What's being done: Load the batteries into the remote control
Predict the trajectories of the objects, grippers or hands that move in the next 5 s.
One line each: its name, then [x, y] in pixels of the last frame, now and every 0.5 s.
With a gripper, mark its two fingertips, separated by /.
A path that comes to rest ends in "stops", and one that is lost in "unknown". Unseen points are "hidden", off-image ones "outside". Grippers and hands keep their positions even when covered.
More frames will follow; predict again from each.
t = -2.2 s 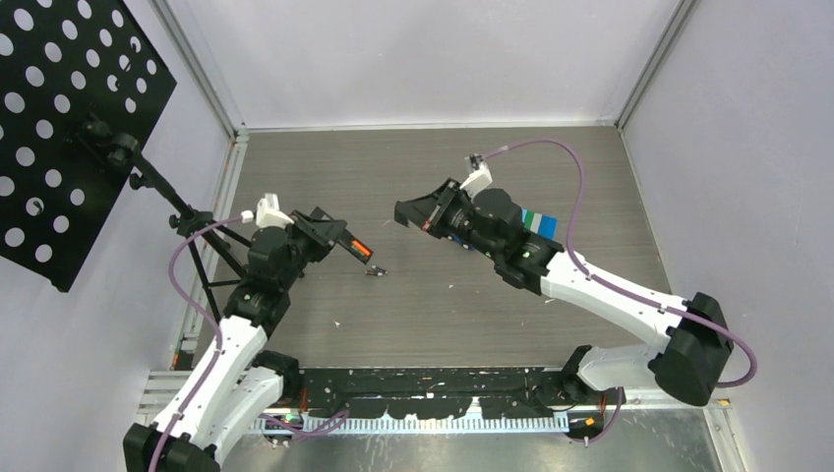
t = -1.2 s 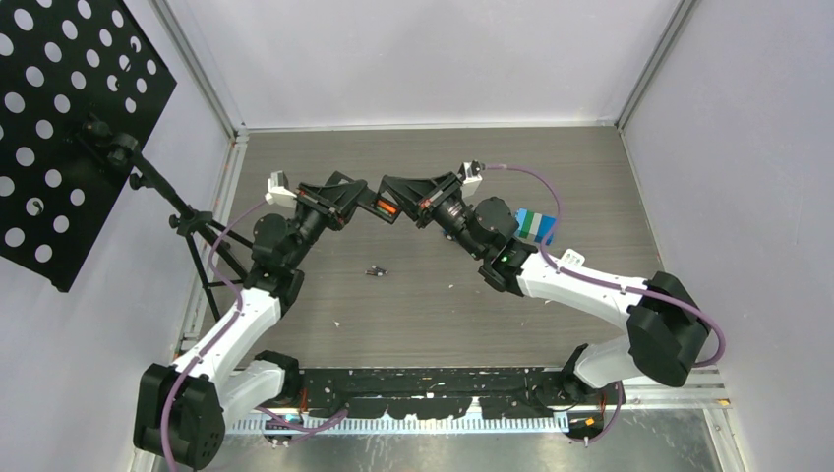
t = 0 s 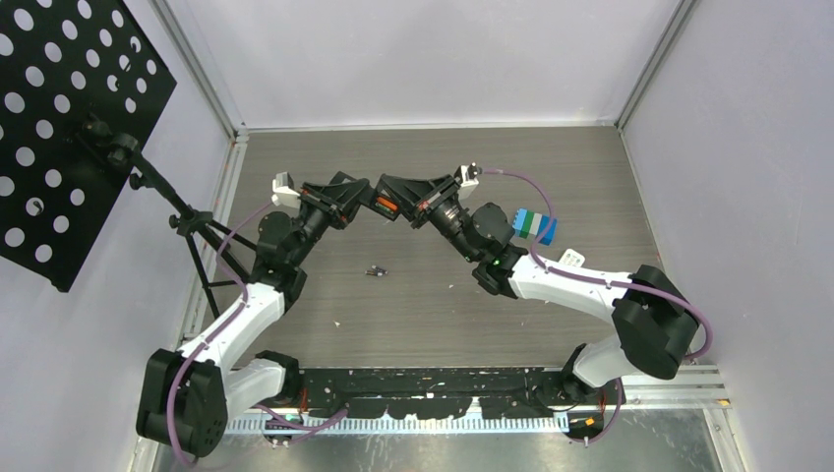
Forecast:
black battery cover: [387, 189] [386, 189] [384, 192] [384, 198] [384, 204] [384, 209] stops
robot's right gripper: [382, 179]/[382, 179] [383, 179]/[383, 179] [382, 181]/[381, 183] [386, 188]/[385, 193] [389, 194]/[389, 200] [390, 199]/[391, 207] [398, 205]/[399, 212] [403, 208]/[404, 219] [398, 214]/[401, 228] [396, 215]/[397, 221] [399, 214]/[400, 219]

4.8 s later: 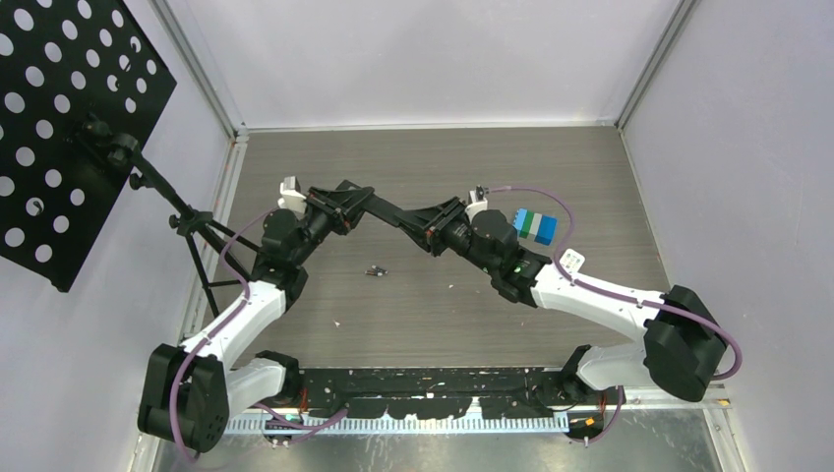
black remote control: [373, 205] [371, 200] [366, 195] [366, 195] [393, 218] [401, 225] [402, 227] [398, 220] [403, 223] [408, 219] [461, 220]
black battery cover: [390, 214] [388, 212] [385, 206] [385, 208] [409, 240] [412, 249] [409, 252] [402, 244] [407, 247] [410, 244] hidden
robot's left gripper: [371, 192]/[371, 188] [373, 188]/[372, 185] [370, 183]/[369, 180] [365, 176]/[365, 174] [401, 206]/[401, 204] [412, 211]/[412, 210] [417, 216]/[417, 215] [413, 206]/[413, 205] [417, 211]/[417, 211] [418, 218]/[422, 217] [375, 227]/[403, 221]
robot's right gripper: [399, 213]/[399, 218] [396, 213]/[397, 217] [392, 211]/[394, 215] [386, 205]/[388, 208] [401, 220]/[407, 228] [412, 246]/[419, 246] [409, 256]/[410, 255] [401, 244]/[401, 245] [401, 232]/[402, 234] [405, 229]/[406, 229] [456, 220]/[460, 220]

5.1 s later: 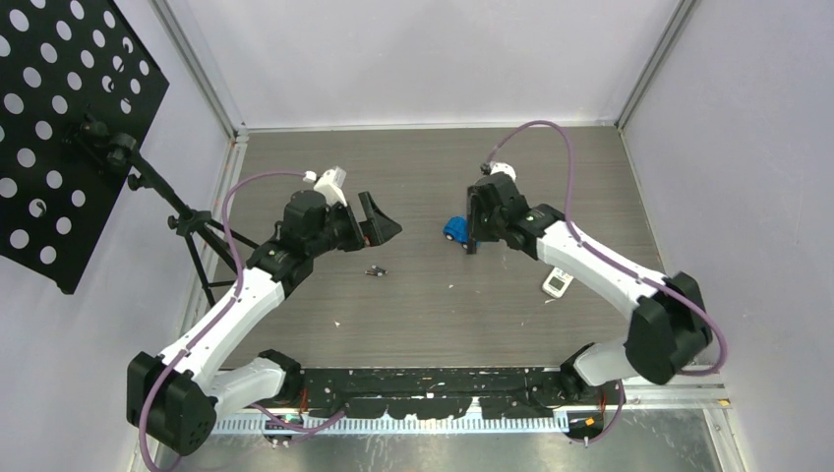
black remote control: [472, 220] [499, 255] [504, 267] stops
white remote control: [563, 274] [563, 274] [563, 274] [563, 274] [561, 273] [558, 271] [497, 236] [432, 205] [429, 195] [422, 196] [418, 199]
robot's left gripper: [370, 232]/[399, 226] [356, 244]/[389, 236] [354, 251]/[387, 243] [354, 251]/[387, 243] [356, 250]/[389, 243] [359, 250]/[391, 244] [390, 235]/[414, 232] [426, 222]/[433, 218] [435, 224]/[439, 222] [412, 214]/[423, 225] [400, 215]/[411, 230]
robot's right gripper: [470, 229]/[474, 229] [504, 264]/[508, 264] [496, 275]/[517, 272] [519, 249]/[547, 256] [549, 261]/[574, 279] [551, 264]/[566, 278] [471, 210]/[480, 218] [425, 198]/[428, 204] [424, 190]/[426, 197] [430, 174]/[446, 186] [418, 198]/[436, 210]

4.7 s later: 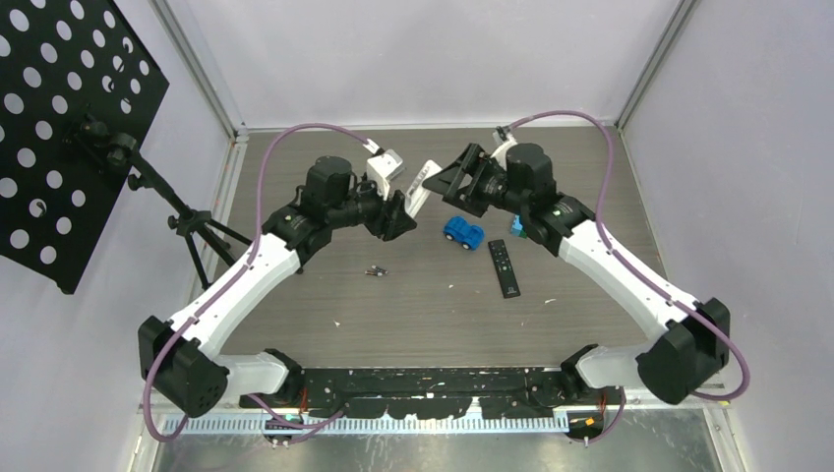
white remote control: [418, 193] [417, 205] [432, 195] [447, 182] [444, 195] [433, 242] [428, 292] stops
white battery cover: [421, 184] [424, 196] [441, 190] [457, 179] [456, 192] [446, 241] [438, 293] stops
robot's left gripper: [404, 209]/[416, 223] [399, 215]/[411, 231] [397, 198]/[427, 210] [436, 190]/[442, 187] [439, 189]/[441, 187] [430, 242]/[435, 242] [422, 292]/[428, 291] stops
robot's right gripper: [425, 184]/[443, 197] [420, 200]/[425, 204] [439, 188]/[441, 193] [452, 180]/[450, 183] [454, 180]/[450, 187] [465, 229]/[477, 238] [457, 276]/[467, 282] [446, 287]/[457, 294] [444, 292]/[455, 299] stops

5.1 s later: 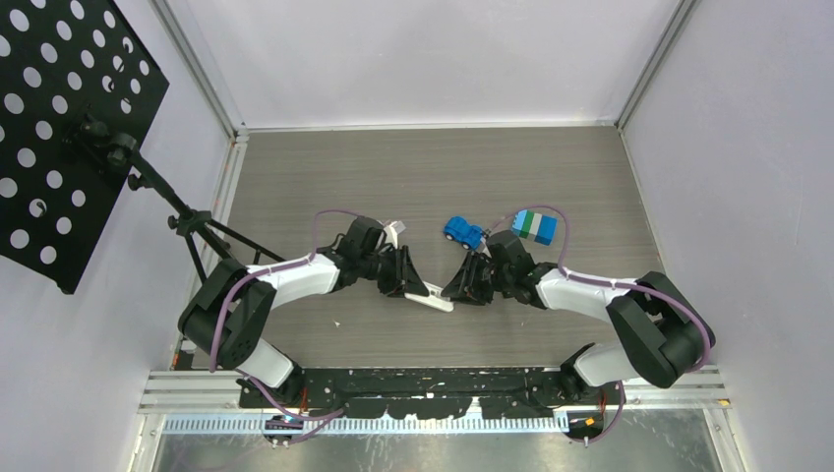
white remote control: [427, 295] [424, 291] [421, 287] [423, 285] [422, 280] [420, 277] [430, 295] [432, 302] [435, 285] [431, 264] [429, 260]
white battery cover: [438, 293] [434, 290] [434, 286] [446, 289] [465, 295] [487, 303] stops
robot's left gripper: [422, 295]/[428, 293] [420, 293]/[425, 291] [420, 284]/[426, 283] [419, 283]/[425, 282] [415, 275]/[422, 275] [421, 276]/[427, 279] [426, 290]/[428, 295] [427, 302]/[428, 307] [433, 266]/[443, 279] [444, 233]/[447, 236] [440, 233]/[443, 237]
robot's right gripper: [443, 294]/[451, 298] [439, 291]/[445, 295] [439, 286]/[442, 290] [446, 284]/[450, 287] [475, 272]/[483, 277] [449, 277]/[467, 278] [429, 300]/[431, 294] [427, 321]/[426, 317] [426, 297]/[427, 292] [421, 271]/[421, 267] [420, 265]/[420, 262]

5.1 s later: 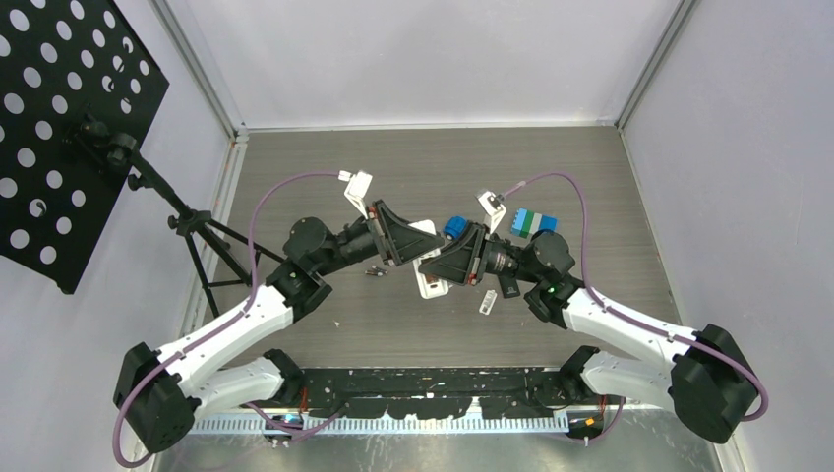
white remote control: [429, 259] [416, 255] [375, 251] [336, 260] [329, 263] [325, 263] [326, 263] [351, 263] [380, 261] [421, 255] [427, 251]
small dark battery: [378, 270] [378, 270] [378, 270] [378, 270] [378, 270] [378, 270] [378, 270] hidden hidden [448, 243] [433, 249]
robot's left gripper: [439, 233]/[442, 237] [434, 233]/[436, 235] [359, 229]/[368, 228] [330, 237]/[339, 235] [323, 241]/[332, 240] [318, 241]/[327, 239] [317, 241]/[325, 239] [318, 241]/[327, 240] [383, 240]/[391, 241] [428, 233]/[433, 234] [431, 231]/[437, 228]
robot's right gripper: [420, 265]/[419, 262] [419, 266]/[418, 262] [416, 249]/[425, 250] [373, 259]/[390, 256] [377, 270]/[394, 266] [374, 267]/[389, 263] [379, 267]/[390, 264] [388, 267]/[390, 266] [425, 243]/[428, 243] [450, 237]/[452, 237] [433, 241]/[435, 240]

